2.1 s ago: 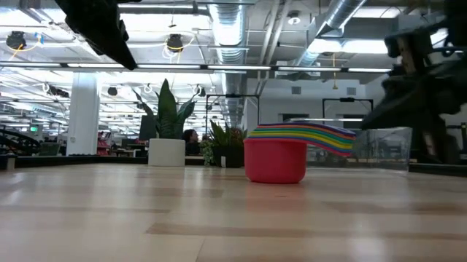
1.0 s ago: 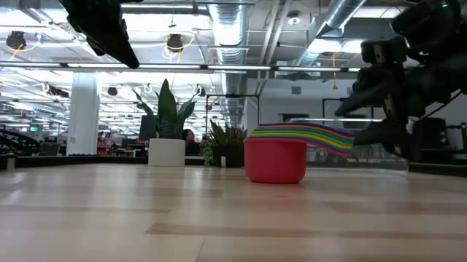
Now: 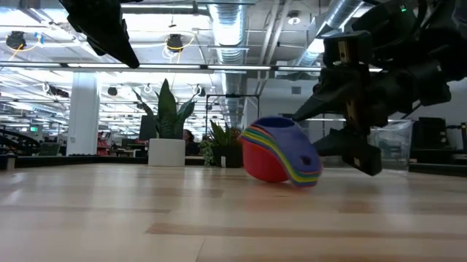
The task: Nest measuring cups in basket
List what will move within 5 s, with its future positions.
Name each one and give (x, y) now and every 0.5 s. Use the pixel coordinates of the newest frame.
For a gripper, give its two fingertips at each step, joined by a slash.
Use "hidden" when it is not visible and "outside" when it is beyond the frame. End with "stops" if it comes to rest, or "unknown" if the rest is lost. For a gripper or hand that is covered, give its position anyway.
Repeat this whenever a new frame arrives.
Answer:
purple measuring cup: (289, 140) (276, 130) stops
robot's left gripper: (137, 67)/(137, 67) (137, 67)/(137, 67) (137, 67)/(137, 67) (137, 67)/(137, 67) (148, 69)/(148, 69) (203, 95)/(203, 94) (238, 128)/(248, 106) (256, 140)/(272, 113) (250, 148)/(267, 123) (252, 145)/(270, 120) (279, 152)/(294, 122)
robot's right gripper: (298, 117)/(306, 153) (298, 118)/(306, 153) (295, 117)/(307, 153) (307, 96)/(321, 136) (313, 90)/(328, 128) (332, 96)/(348, 136) (333, 107)/(349, 143) (329, 80)/(341, 118) outside/(334, 36) outside/(337, 11) outside/(339, 9)

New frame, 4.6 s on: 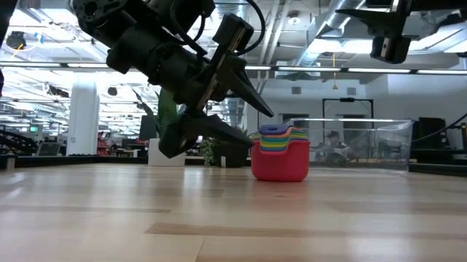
stack of colorful measuring cups: (279, 153) (281, 153) (282, 153) (276, 148) (298, 99) (324, 72) (316, 70) (329, 76) (344, 91) (348, 111) (346, 122)
purple measuring cup: (276, 130) (278, 130) (280, 130) (281, 127) (302, 66) (324, 44) (317, 49) (329, 57) (344, 72) (349, 94) (349, 105)
robot's left gripper: (253, 145)/(270, 119) (285, 147)/(299, 116) (280, 154)/(294, 128) (287, 142)/(292, 131) (309, 80)/(311, 68) (336, 44)/(336, 34) (313, 55)/(314, 46) (322, 75)/(323, 67) (354, 71)/(355, 63) (351, 96)/(353, 89) (349, 108)/(351, 102)
robot's right gripper: outside/(338, 12) outside/(342, 7) outside/(344, 5) outside/(344, 5) outside outside outside outside outside outside outside

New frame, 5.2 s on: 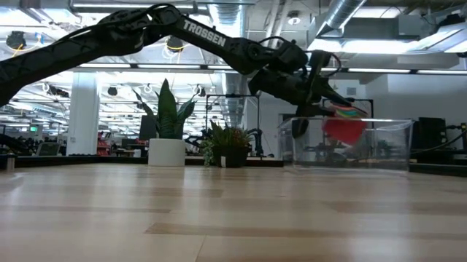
stack of colorful measuring cups: (344, 125) (341, 135) (345, 138) (350, 141) (357, 146) (357, 148) (351, 146) stops
purple measuring cup: (349, 108) (346, 119) (350, 121) (354, 124) (374, 139) (383, 155) (375, 160) stops
clear plastic basket: (346, 145) (341, 143) (346, 143) (351, 142) (355, 141) (354, 142) (350, 144) stops
robot's left gripper: (348, 113)/(351, 106) (345, 122)/(349, 116) (353, 123)/(357, 116) (350, 131)/(355, 124) (352, 131)/(363, 114) (349, 132)/(362, 111) (342, 121)/(354, 102) (323, 115)/(336, 103) (286, 50)/(292, 49) (267, 64)/(270, 64) (267, 84)/(271, 82)
robot's right gripper: outside outside outside outside outside outside outside outside outside (357, 16)/(356, 29) (357, 74)/(354, 77)

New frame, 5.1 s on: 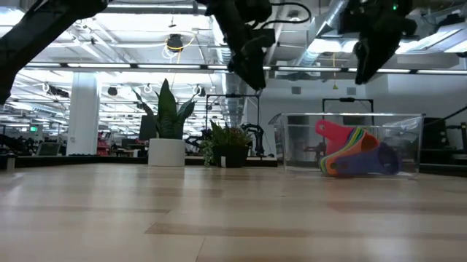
stack of colorful measuring cups: (348, 147) (348, 147) (348, 147) (345, 147) (342, 147) (339, 147) (333, 147) stops
robot's left gripper: (260, 89)/(265, 87) (220, 84)/(223, 86) (195, 73)/(199, 74) (262, 92)/(268, 89) (267, 96)/(273, 94) (272, 90)/(279, 86) (280, 96)/(285, 93) (320, 109)/(326, 107) (323, 121)/(330, 118) (324, 126)/(331, 121) (326, 129)/(333, 124)
robot's right gripper: (361, 81)/(356, 84) (374, 104)/(364, 106) (360, 101)/(352, 103) (365, 116)/(353, 117) (366, 131)/(353, 129) (359, 136)/(347, 133) (356, 135)/(344, 132) (357, 135)/(345, 132) (357, 135)/(345, 133) (356, 135)/(345, 132) (350, 134)/(343, 131)

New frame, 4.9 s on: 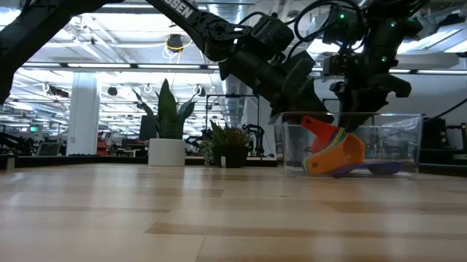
stack of colorful measuring cups: (333, 147) (333, 146) (329, 148) (326, 148) (325, 148) stops
clear plastic basket: (349, 144) (347, 144) (346, 144) (344, 144) (342, 144) (342, 144) (342, 144) stops
robot's left gripper: (326, 129)/(333, 123) (325, 130)/(333, 124) (326, 130)/(333, 124) (324, 123)/(333, 118) (304, 124)/(310, 124) (301, 130)/(302, 130) (301, 132)/(301, 132) (305, 138)/(305, 138) (310, 130)/(310, 130) (310, 134)/(310, 134) (311, 130)/(311, 130)
robot's right gripper: (351, 134)/(343, 131) (347, 132)/(342, 130) (345, 125)/(341, 124) (355, 123)/(352, 123) (359, 132)/(358, 133) (357, 131)/(356, 132) (354, 130)/(353, 131) (354, 131)/(353, 132) (351, 129)/(351, 129) (356, 130)/(356, 130) (357, 139)/(357, 139)

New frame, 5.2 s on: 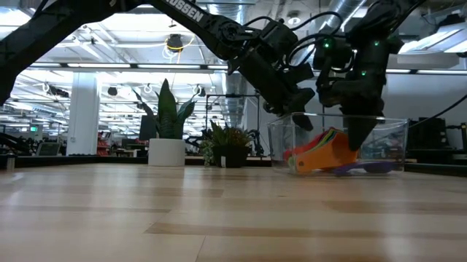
purple measuring cup: (363, 167) (359, 167) (357, 167) (359, 167) (360, 167) (359, 167) (357, 167) (355, 166) stops
clear plastic basket: (338, 144) (333, 144) (331, 144) (332, 143) (330, 143) (328, 143) (326, 143) (324, 143) stops
robot's left gripper: (311, 130)/(311, 130) (311, 152)/(311, 152) (315, 150)/(315, 150) (322, 145)/(322, 145) (307, 130)/(307, 130) (306, 132)/(306, 132) (302, 132)/(302, 132) (309, 134)/(309, 134) (310, 117)/(310, 117) (301, 92)/(301, 92) (279, 80)/(279, 80)
robot's right gripper: (351, 148)/(352, 148) (350, 151)/(350, 151) (346, 150)/(346, 150) (341, 147)/(342, 147) (338, 144)/(338, 144) (335, 143)/(336, 143) (331, 141)/(331, 141) (329, 140)/(329, 141) (317, 127)/(317, 128) (319, 108)/(319, 108) (348, 74)/(349, 75)

